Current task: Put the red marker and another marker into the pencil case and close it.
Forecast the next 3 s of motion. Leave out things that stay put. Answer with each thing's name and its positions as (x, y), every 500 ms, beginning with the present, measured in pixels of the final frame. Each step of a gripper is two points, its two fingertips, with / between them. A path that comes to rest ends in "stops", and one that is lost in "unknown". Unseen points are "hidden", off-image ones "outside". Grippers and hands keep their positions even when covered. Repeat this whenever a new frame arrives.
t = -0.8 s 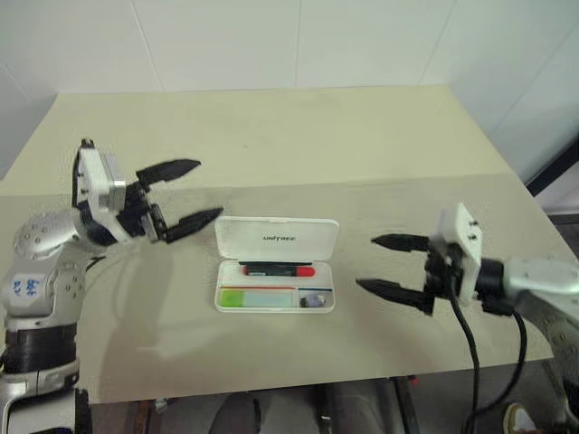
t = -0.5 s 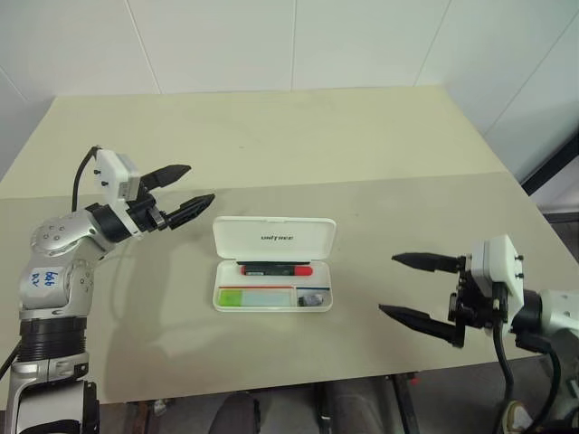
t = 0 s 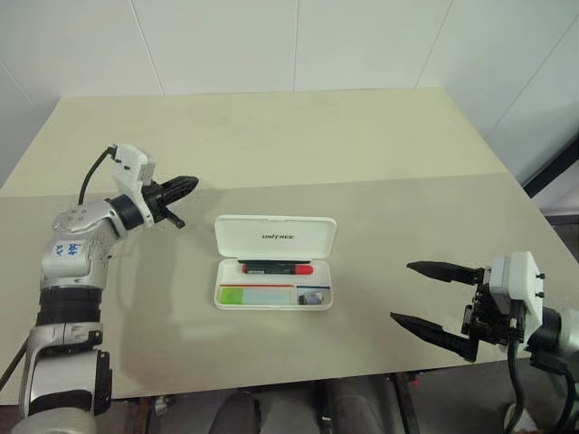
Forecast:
white pencil case: (274, 264) (274, 264) (273, 274) (273, 284) stops
left gripper: (197, 178)/(198, 181) (242, 231)/(242, 234) (245, 258)/(245, 261) (248, 285)/(247, 288) (256, 292)/(255, 295) (268, 258)/(268, 261) (273, 230)/(275, 240)
right gripper: (406, 265)/(390, 314) (408, 267)/(392, 315) (410, 267)/(393, 315) (411, 267)/(395, 315) (412, 266)/(395, 314) (408, 258)/(391, 307) (405, 252)/(391, 300)

